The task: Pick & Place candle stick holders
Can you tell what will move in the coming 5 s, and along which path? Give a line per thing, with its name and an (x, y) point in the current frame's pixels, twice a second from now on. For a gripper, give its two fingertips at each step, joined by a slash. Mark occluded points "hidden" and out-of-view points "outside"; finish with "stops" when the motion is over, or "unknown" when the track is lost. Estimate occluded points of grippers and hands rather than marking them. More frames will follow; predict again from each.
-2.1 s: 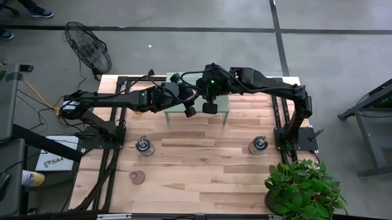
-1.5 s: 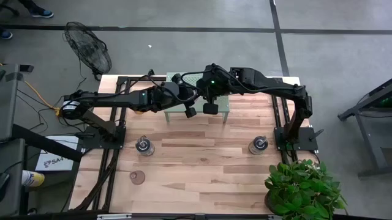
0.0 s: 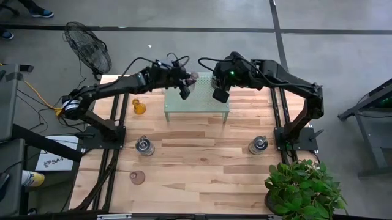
pink glass candlestick holder: (191, 82) (184, 79) (180, 77) (178, 78) (177, 79) (178, 80) stops
robot's left gripper: (193, 76)/(196, 80) (187, 74)/(188, 78) (182, 73)/(182, 76) (181, 73)/(181, 77) (180, 71)/(181, 75) (180, 71)/(181, 75) (180, 72)/(181, 76) (180, 74)/(181, 77) (181, 76)/(182, 80) (179, 74)/(181, 81) (178, 76)/(180, 83)

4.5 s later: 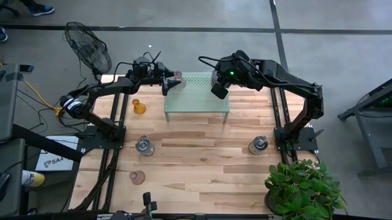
robot's left gripper: (179, 74)/(181, 81) (178, 76)/(180, 83) (166, 74)/(170, 81) (148, 86)/(154, 91) (135, 88)/(144, 90) (129, 99)/(138, 101) stops

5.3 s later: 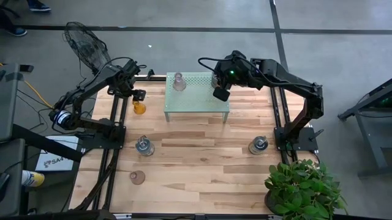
amber glass candlestick holder: (139, 107) (139, 108) (140, 108) (140, 109) (140, 109) (141, 105) (141, 101) (141, 95) (141, 87) (146, 85) (155, 87)
robot's left gripper: (127, 98)/(136, 100) (128, 103)/(137, 105) (131, 104)/(136, 104) (135, 105)/(136, 105) (136, 106)/(137, 106) (137, 106)/(138, 106) (138, 99)/(138, 99) (136, 92)/(137, 92) (135, 83)/(135, 83) (137, 80)/(138, 80) (153, 86)/(154, 86)

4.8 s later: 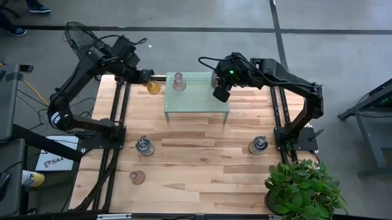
amber glass candlestick holder: (153, 86) (160, 88) (167, 90) (173, 92) (174, 94) (175, 95) (175, 95) (175, 95) (174, 94) stops
robot's left gripper: (146, 83)/(146, 83) (162, 87)/(163, 87) (167, 85)/(167, 86) (168, 87)/(169, 88) (169, 88)/(169, 88) (170, 89)/(171, 90) (170, 89)/(171, 89) (169, 88)/(171, 89) (169, 88)/(171, 88) stops

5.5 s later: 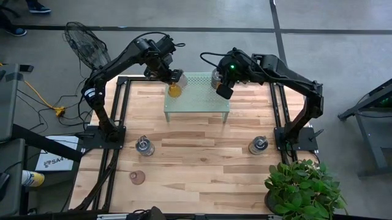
robot's left gripper: (169, 83)/(170, 84) (170, 84)/(172, 85) (168, 83)/(173, 84) (168, 83)/(174, 85) (168, 83)/(174, 85) (168, 79)/(174, 82) (160, 67)/(166, 70) (147, 62)/(153, 67) (162, 87)/(166, 93) (161, 99)/(163, 103) (163, 105)/(165, 108)
robot's right gripper: (219, 78)/(221, 73) (219, 78)/(221, 73) (219, 78)/(222, 73) (220, 78)/(222, 73) (221, 78)/(224, 74) (221, 79)/(224, 75) (223, 80)/(226, 76) (225, 80)/(228, 76) (231, 78)/(234, 74) (233, 81)/(236, 78) (248, 99)/(250, 95)

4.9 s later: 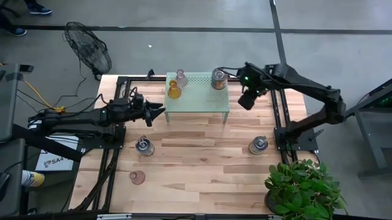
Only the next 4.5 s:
robot's right gripper: (245, 95)/(248, 92) (253, 109)/(256, 106) (253, 119)/(257, 117) (254, 123)/(258, 122) (254, 132)/(259, 132) (252, 139)/(256, 139) (250, 141)/(255, 141) stops

